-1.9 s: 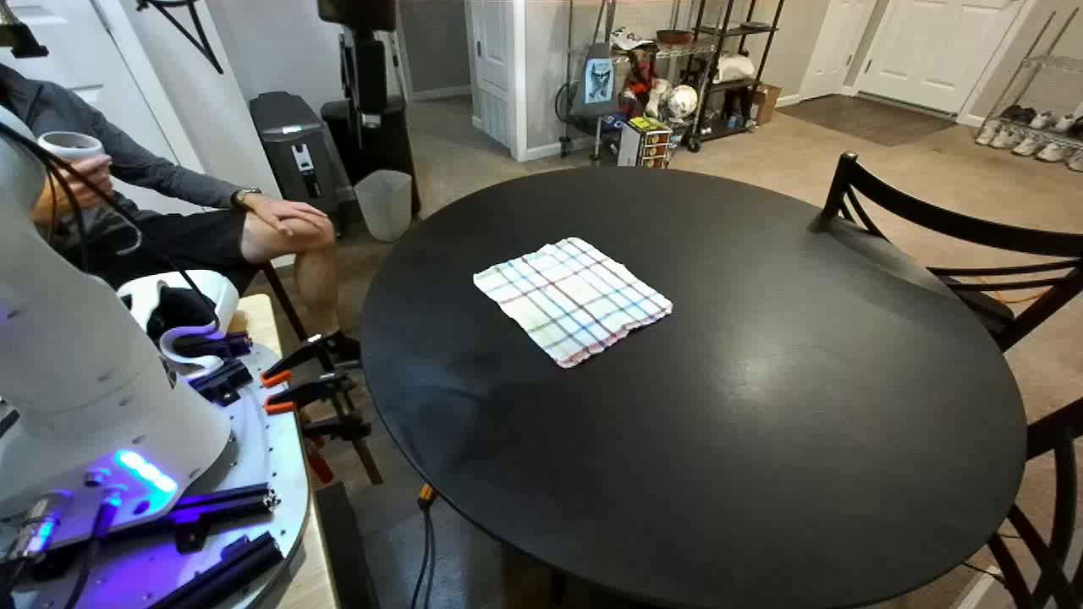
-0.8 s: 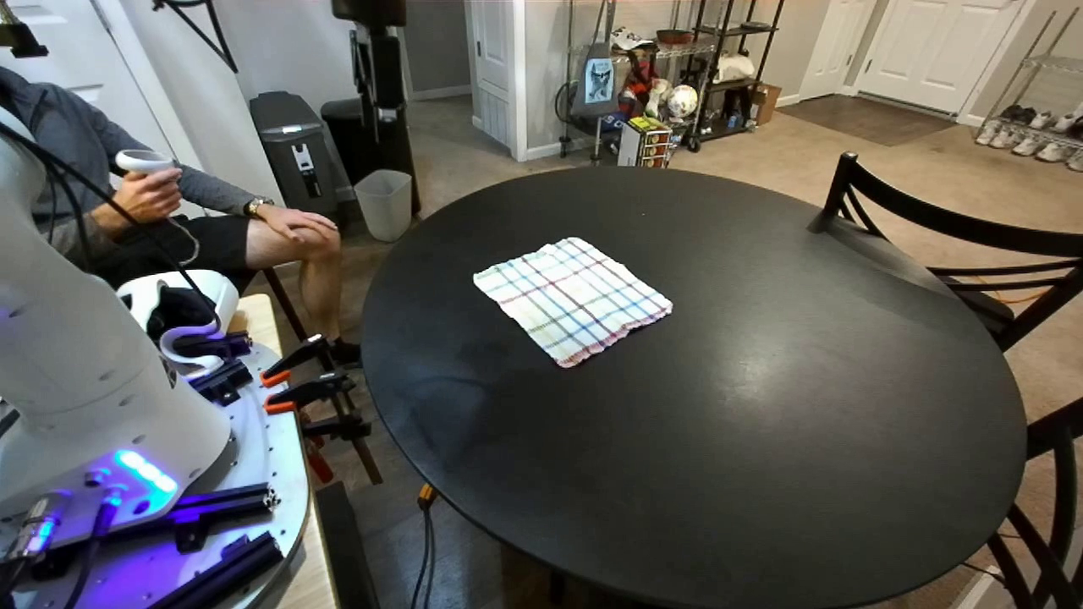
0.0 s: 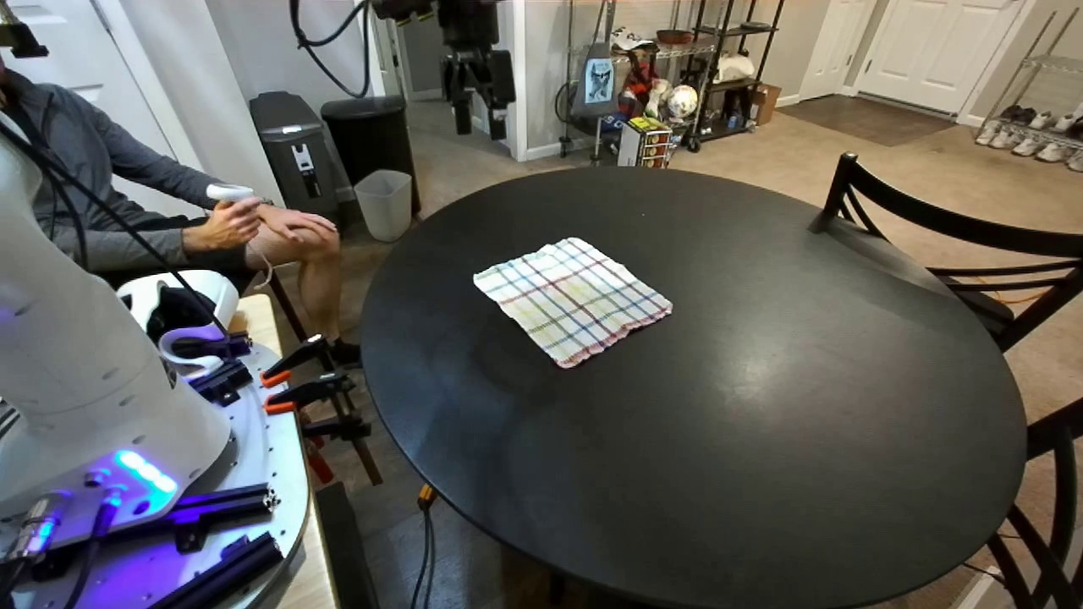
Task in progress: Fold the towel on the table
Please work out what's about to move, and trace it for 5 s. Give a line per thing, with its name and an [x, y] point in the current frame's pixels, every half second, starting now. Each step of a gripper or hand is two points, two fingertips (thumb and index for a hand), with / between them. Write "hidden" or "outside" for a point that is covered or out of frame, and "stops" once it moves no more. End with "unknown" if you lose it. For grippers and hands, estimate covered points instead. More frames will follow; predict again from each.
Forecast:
hand on the left: [232, 200]/[262, 200] [205, 216]/[240, 220] [174, 212]/[209, 216] [143, 207]/[178, 210] [123, 205]/[157, 207] [162, 221]/[198, 221] [138, 227]/[174, 231] [123, 206]/[162, 215] [141, 179]/[181, 185] [149, 163]/[189, 167] [138, 170]/[175, 173]
gripper: [499, 139]/[468, 135] [546, 178]/[515, 170] [550, 182]/[519, 173] [547, 189]/[516, 180] [535, 209]/[504, 201] [567, 218]/[534, 215] [581, 239]/[550, 237] [572, 244]/[542, 242] stops

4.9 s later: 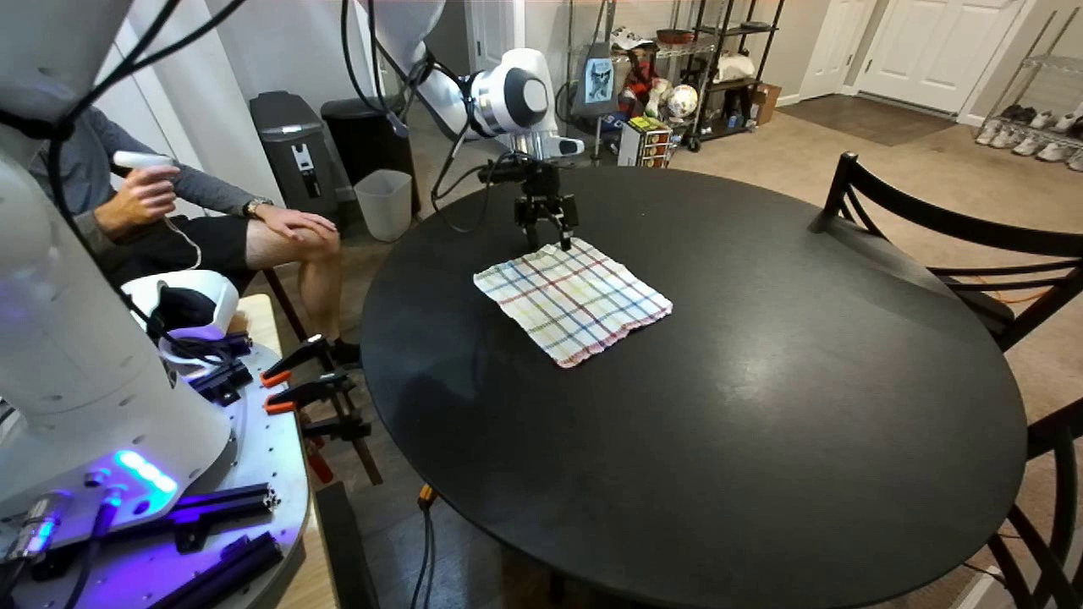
hand on the left: [142, 167]/[179, 171] [127, 177]/[163, 180] [112, 186]/[147, 189] [98, 161]/[135, 164] [91, 159]/[127, 166] [89, 154]/[125, 161] [85, 150]/[122, 156] [78, 144]/[118, 152] [85, 145]/[134, 159] [92, 163]/[135, 183] [95, 169]/[139, 189]
gripper: [566, 250]/[537, 248] [572, 246]/[547, 248] [576, 260]/[553, 264] [580, 261]/[559, 267] [573, 256]/[554, 263] [567, 259]/[556, 265] [557, 261]/[554, 263] [552, 259]/[551, 259] [560, 247]/[559, 247] [559, 254]/[558, 254] [561, 260]/[560, 260]

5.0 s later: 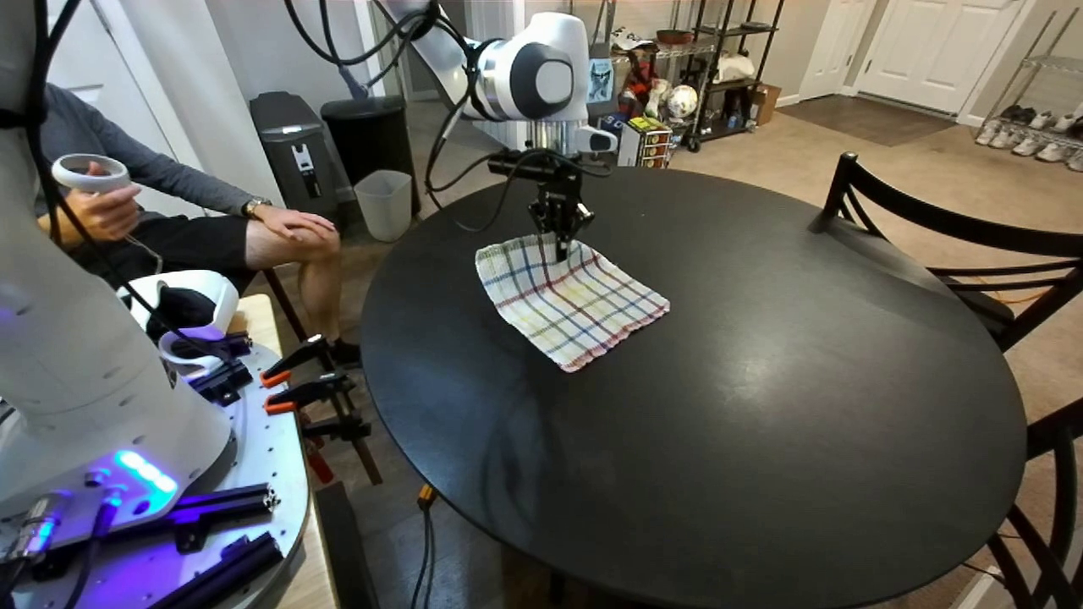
white plaid towel: [567, 299] [570, 301] [579, 305] [587, 310] stops
hand on the left: [95, 169]/[139, 189] [103, 174]/[147, 194] [98, 184]/[141, 203] [93, 193]/[135, 212] [91, 196]/[131, 217] [90, 208]/[130, 229] [91, 216]/[131, 237] [90, 212]/[130, 233] [91, 215]/[132, 234] [81, 208]/[121, 225] [69, 196]/[106, 207]
gripper: [561, 260]/[560, 260] [571, 261]/[569, 261] [584, 260]/[582, 260] [594, 268]/[592, 268] [599, 272]/[598, 272] [609, 284]/[608, 283] [605, 302]/[604, 302] [608, 305]/[606, 305] [611, 306]/[609, 305] [616, 311]/[606, 309] [628, 306]/[602, 300]

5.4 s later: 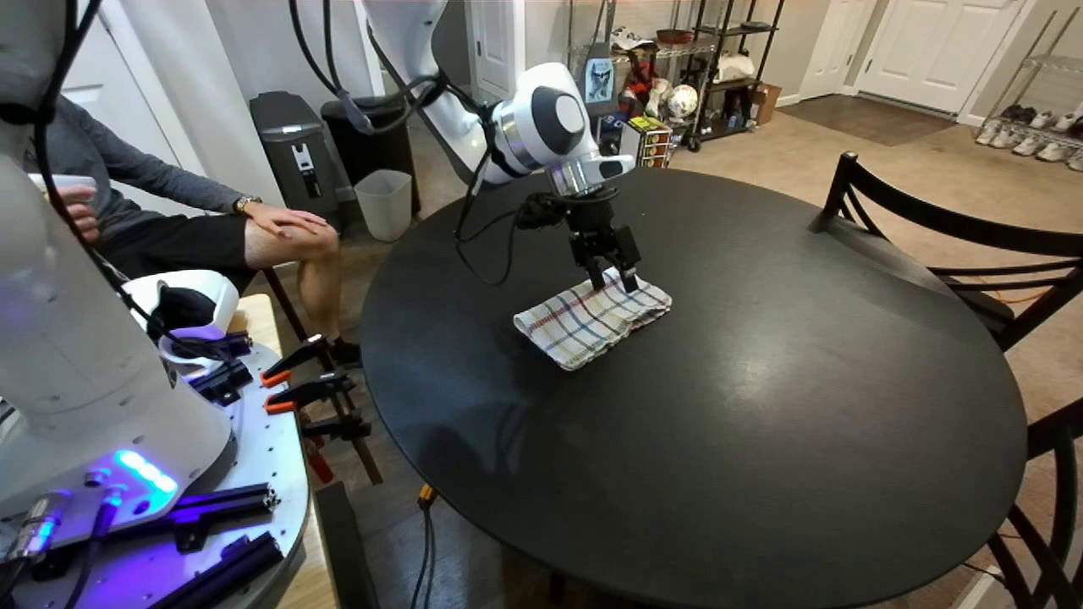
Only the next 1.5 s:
hand on the left: [61, 184]/[95, 191] [36, 152]/[66, 161] [20, 127]/[42, 144] [17, 127]/[41, 144]
gripper: [631, 291]/[602, 289] [591, 284]/[567, 281] [560, 254]/[539, 251] [559, 231]/[538, 228]

